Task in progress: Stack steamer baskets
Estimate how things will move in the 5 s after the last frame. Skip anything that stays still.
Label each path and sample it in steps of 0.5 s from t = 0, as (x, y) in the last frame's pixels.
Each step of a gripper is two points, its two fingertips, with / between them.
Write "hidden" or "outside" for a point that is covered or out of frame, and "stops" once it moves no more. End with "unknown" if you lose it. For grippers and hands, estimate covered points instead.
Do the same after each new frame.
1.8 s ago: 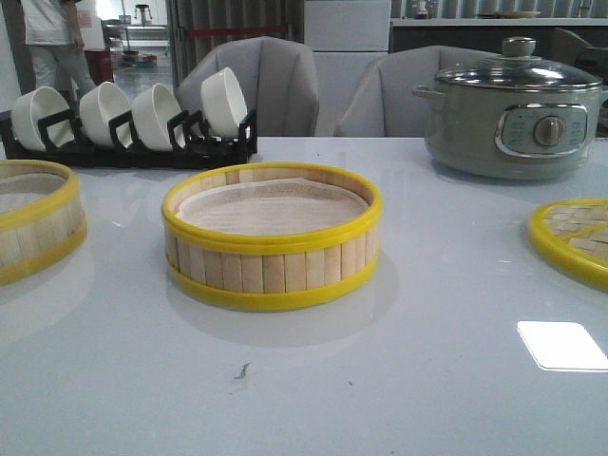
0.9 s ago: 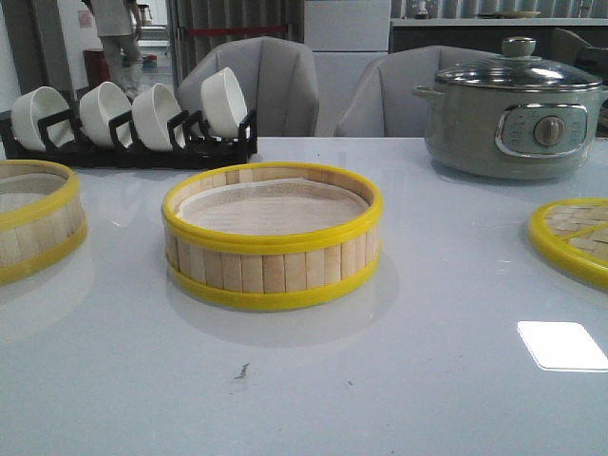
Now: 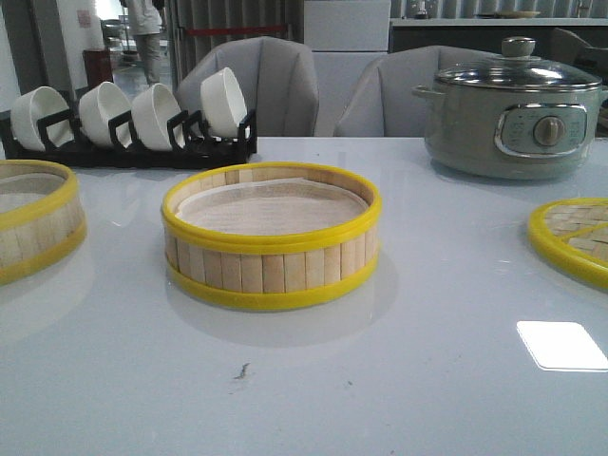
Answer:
robot's left gripper: outside outside outside outside outside outside outside outside outside outside (16, 174)/(66, 174)

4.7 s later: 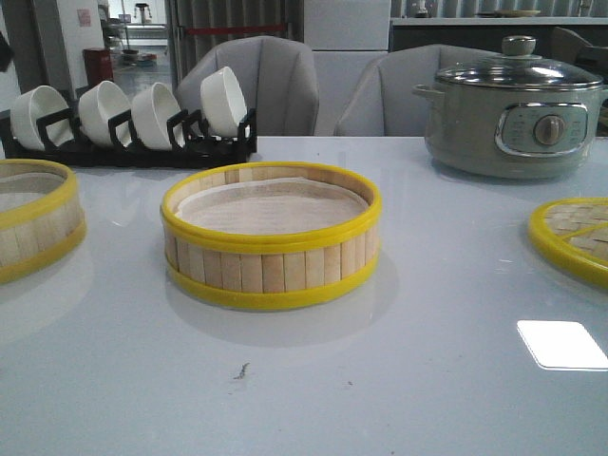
bamboo steamer basket with yellow rims: (0, 221) (0, 221) (0, 217) (24, 197) (136, 187) (249, 177) (278, 175) (277, 175) (274, 174) (267, 173) (264, 173)
robot's left gripper: outside/(6, 96) (44, 207)/(90, 205) (73, 236)/(95, 235) (98, 187)/(111, 186) (254, 132)/(265, 133) (370, 192)/(383, 194) (386, 211)/(400, 215) (378, 208)/(391, 212) (375, 203)/(388, 207) (364, 193)/(377, 196) (366, 193)/(380, 195)

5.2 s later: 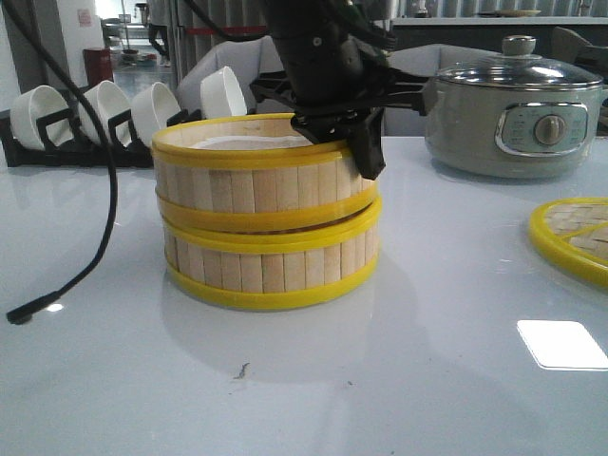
robot's left gripper: (366, 193)/(379, 195) (368, 194)/(382, 196) (374, 197)/(387, 199) (375, 200)/(389, 203) (375, 201)/(389, 203) (364, 198)/(403, 205) (363, 167)/(404, 173) (336, 58)/(352, 57) outside outside outside

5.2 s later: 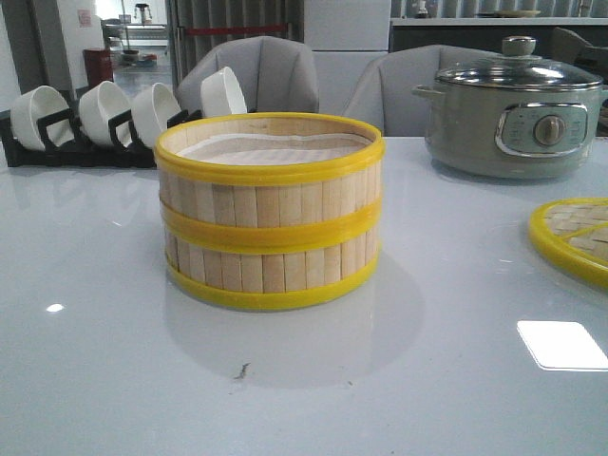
woven steamer lid with yellow rim: (606, 242) (606, 242) (606, 242) (606, 242) (606, 242) (606, 242) (606, 242) (606, 242) (606, 242) (606, 231) (600, 165)

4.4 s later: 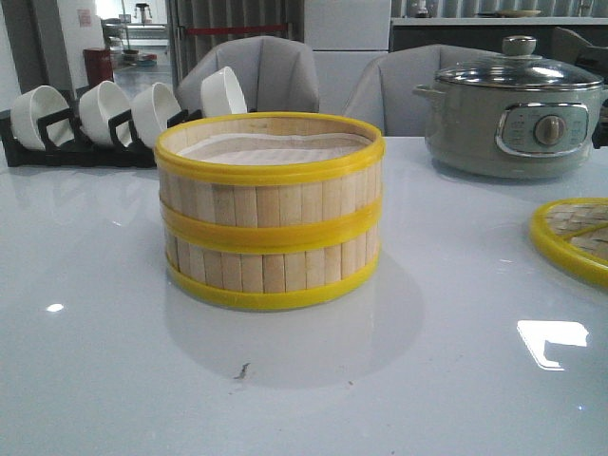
woven steamer lid with yellow rim: (606, 242) (601, 177) (509, 149) (377, 140) (271, 133) stops
robot's right gripper: outside outside outside (288, 34)/(312, 36) (278, 81)/(301, 82) (276, 80)/(299, 81) (269, 34)/(313, 35) outside outside outside outside

